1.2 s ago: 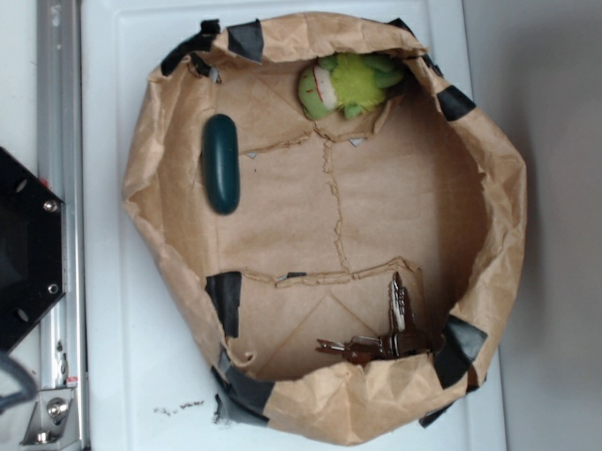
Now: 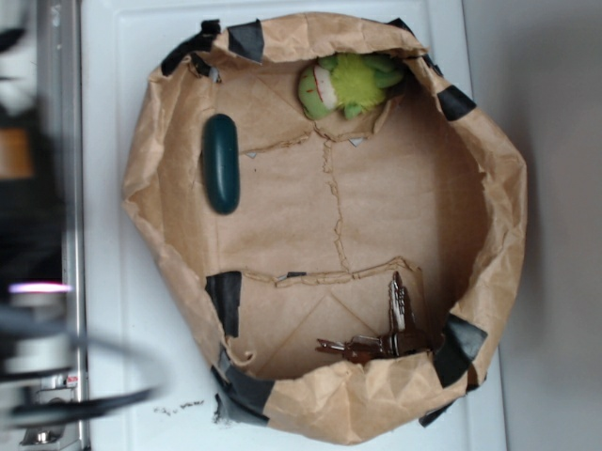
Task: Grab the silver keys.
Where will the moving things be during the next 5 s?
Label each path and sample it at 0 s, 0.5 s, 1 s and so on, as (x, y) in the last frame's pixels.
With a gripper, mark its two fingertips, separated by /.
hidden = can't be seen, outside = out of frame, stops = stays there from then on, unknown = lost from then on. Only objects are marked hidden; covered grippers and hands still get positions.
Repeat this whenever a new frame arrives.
black robot gripper: outside outside (275, 155)/(263, 235) (337, 200)/(309, 280) (350, 183)/(325, 263) (355, 193)/(329, 272) (359, 204)/(333, 281) (364, 214)/(338, 289) (366, 229)/(340, 303) (364, 243)/(337, 316) (363, 277)/(339, 345)

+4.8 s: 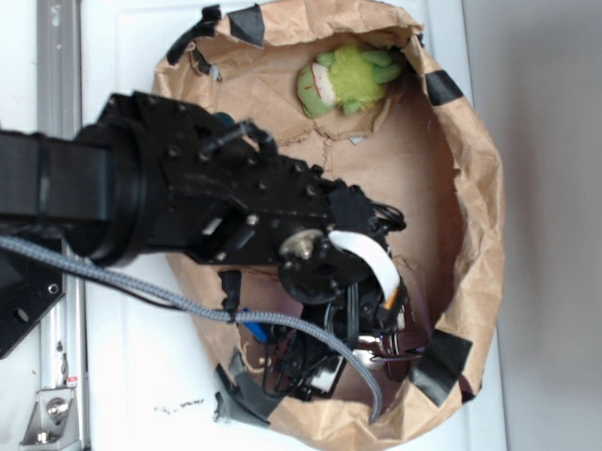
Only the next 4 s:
silver keys: (386, 333) hidden hidden hidden hidden hidden (350, 268) hidden (343, 249)
black robot gripper: (359, 268)/(334, 338) (370, 291)/(347, 354) (386, 305)/(365, 362) (379, 320)/(367, 353) (368, 313)/(362, 332) (352, 274)/(347, 293) (337, 235)/(331, 254) (339, 222)/(334, 241) (335, 220)/(331, 239)

